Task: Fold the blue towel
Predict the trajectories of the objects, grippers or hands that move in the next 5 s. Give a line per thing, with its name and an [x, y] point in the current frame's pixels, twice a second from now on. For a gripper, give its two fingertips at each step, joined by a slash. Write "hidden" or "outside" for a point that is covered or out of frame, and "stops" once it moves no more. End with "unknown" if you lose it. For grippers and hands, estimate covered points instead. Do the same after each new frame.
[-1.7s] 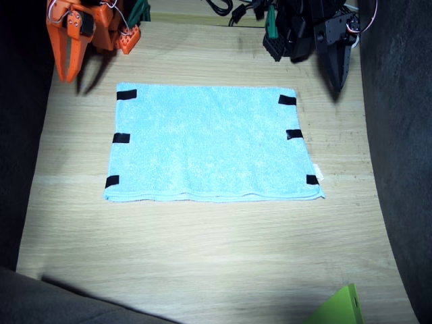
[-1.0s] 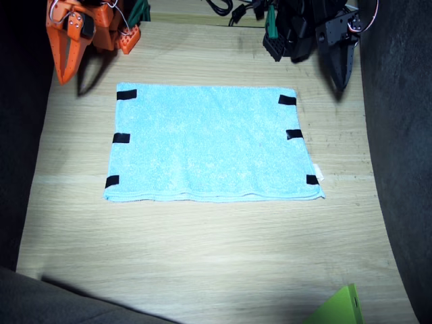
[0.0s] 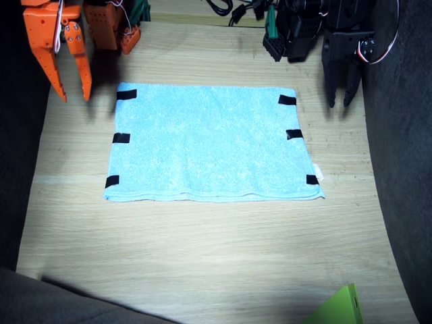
left gripper: [65, 102]/[87, 101] [93, 119]/[113, 114] [109, 130]/[128, 123] [108, 132]/[127, 125] [108, 134]/[126, 126] [108, 134]/[126, 126] [108, 134]/[126, 126] [109, 134]/[126, 126] [111, 133]/[124, 127] [114, 131]/[122, 126] [117, 127]/[125, 122]
right gripper: [331, 107]/[346, 106] [312, 119]/[328, 120] [300, 126]/[317, 128] [297, 124]/[314, 127] [295, 122]/[311, 125] [292, 119]/[308, 124] [289, 118]/[305, 123] [288, 118]/[302, 122] [288, 119]/[297, 121] stops

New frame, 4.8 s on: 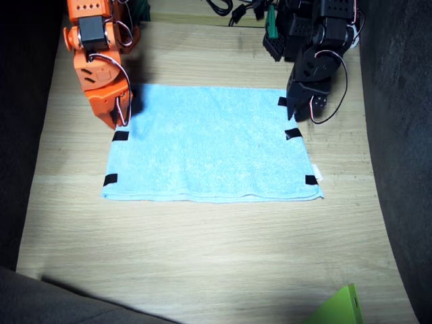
blue towel: [209, 144] [211, 145] [213, 146] [221, 146] [226, 145] [226, 144] [226, 144] [227, 144] [224, 144] [217, 143] [214, 142]
left gripper: [115, 130]/[123, 125] [121, 123]/[128, 118] [128, 117]/[132, 112] [150, 113]/[154, 109] [172, 112]/[175, 107] [191, 112]/[194, 107] [206, 107]/[209, 99] [211, 91]/[218, 73] [174, 104]/[190, 85] [139, 125]/[162, 107] [135, 133]/[158, 115]
right gripper: [289, 120]/[296, 121] [288, 116]/[296, 117] [287, 112]/[295, 113] [281, 111]/[289, 113] [272, 112]/[280, 114] [261, 114]/[269, 116] [257, 116]/[265, 119] [257, 118]/[264, 120] [245, 117]/[252, 119] [225, 109]/[231, 113] [218, 103]/[224, 108]

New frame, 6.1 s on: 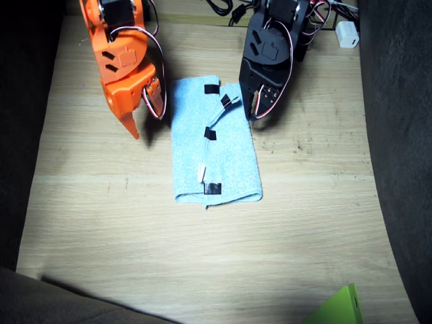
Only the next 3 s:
left gripper: [138, 138]/[161, 119] [113, 136]/[140, 121] [88, 135]/[119, 122] [64, 128]/[97, 121] [58, 101]/[84, 104] [68, 85]/[85, 89] [69, 84]/[81, 86]
right gripper: [248, 120]/[252, 120] [272, 122]/[276, 121] [296, 124]/[300, 122] [325, 122]/[329, 120] [344, 109]/[347, 107] [331, 97]/[334, 96] [327, 92]/[330, 91]

